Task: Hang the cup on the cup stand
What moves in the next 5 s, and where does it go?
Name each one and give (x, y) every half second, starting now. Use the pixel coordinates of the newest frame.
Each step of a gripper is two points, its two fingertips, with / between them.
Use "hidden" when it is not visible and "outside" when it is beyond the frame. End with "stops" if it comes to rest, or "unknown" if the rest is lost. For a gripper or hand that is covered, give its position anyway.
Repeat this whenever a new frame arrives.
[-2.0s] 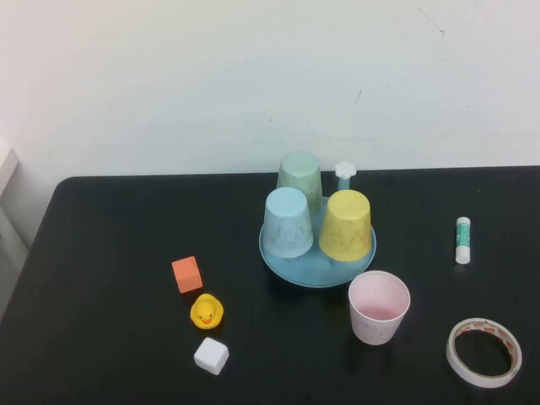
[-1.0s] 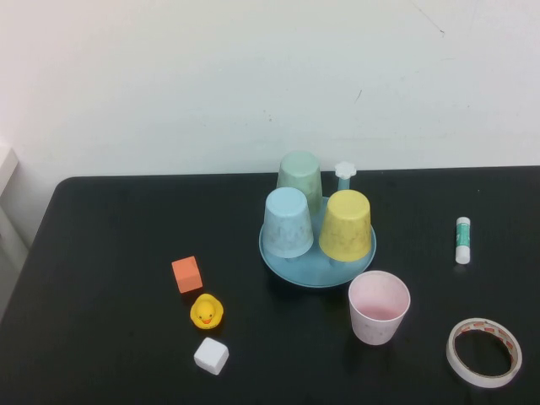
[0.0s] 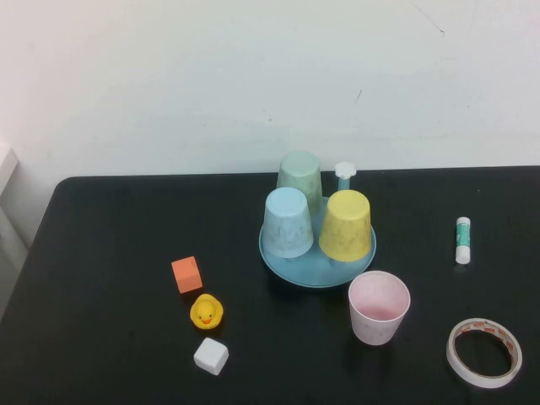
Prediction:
pink cup: (379, 307) (379, 307) (379, 307) (379, 307) (369, 301) (358, 296) (323, 277) (184, 209) (88, 200) (52, 222) (50, 231)
robot's left gripper: outside outside outside outside (2, 338)/(3, 338) (27, 277)/(30, 275) (43, 258)/(17, 191) (45, 255)/(10, 185) (52, 257)/(14, 186) (49, 255)/(8, 183) (45, 255)/(8, 190)
robot's right gripper: outside outside outside (497, 291)/(497, 291) (385, 272)/(401, 255) (383, 301)/(392, 292) (328, 267)/(330, 266) (184, 169)/(186, 167) (91, 174)/(93, 172) (57, 192)/(59, 189) (48, 211)/(49, 208)

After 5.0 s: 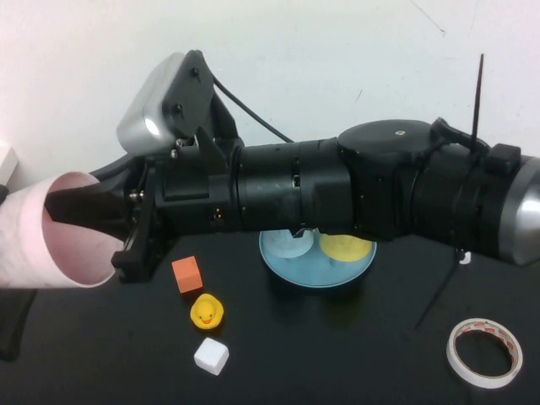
pink cup: (50, 231) (47, 235) (39, 238) (37, 258) (35, 278) (34, 207) (107, 146) (243, 106) (337, 119) (349, 147) (346, 160)
robot's left gripper: (45, 255)/(8, 190) (46, 255)/(8, 194) (41, 252)/(4, 191) (45, 253)/(6, 192) (45, 253)/(20, 197) outside (102, 79)/(153, 99) (266, 73)/(283, 90) (359, 89)/(373, 116) (375, 115)/(387, 152) (368, 131)/(380, 167)
robot's right gripper: (48, 211)/(49, 208) (42, 210)/(44, 207) (30, 203)/(31, 200) (4, 222)/(5, 218) (4, 284)/(12, 227) (151, 209)/(156, 161) (323, 263)/(323, 261) (433, 332)/(433, 331) (488, 384)/(488, 383) stops

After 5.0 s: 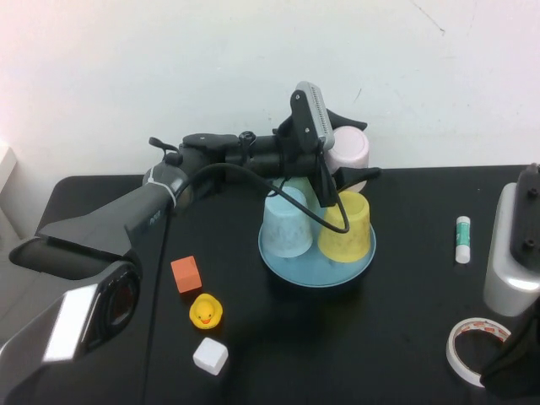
pink cup: (346, 160) (344, 173) (343, 184) stops
robot's left gripper: (368, 131)/(380, 167) (375, 137)/(390, 172) (374, 107)/(379, 115) outside outside (19, 223)/(20, 223) (51, 340)/(51, 340) outside outside stops
robot's right gripper: (491, 386)/(491, 385) (491, 386)/(491, 385) (525, 367)/(525, 366) outside outside outside stops

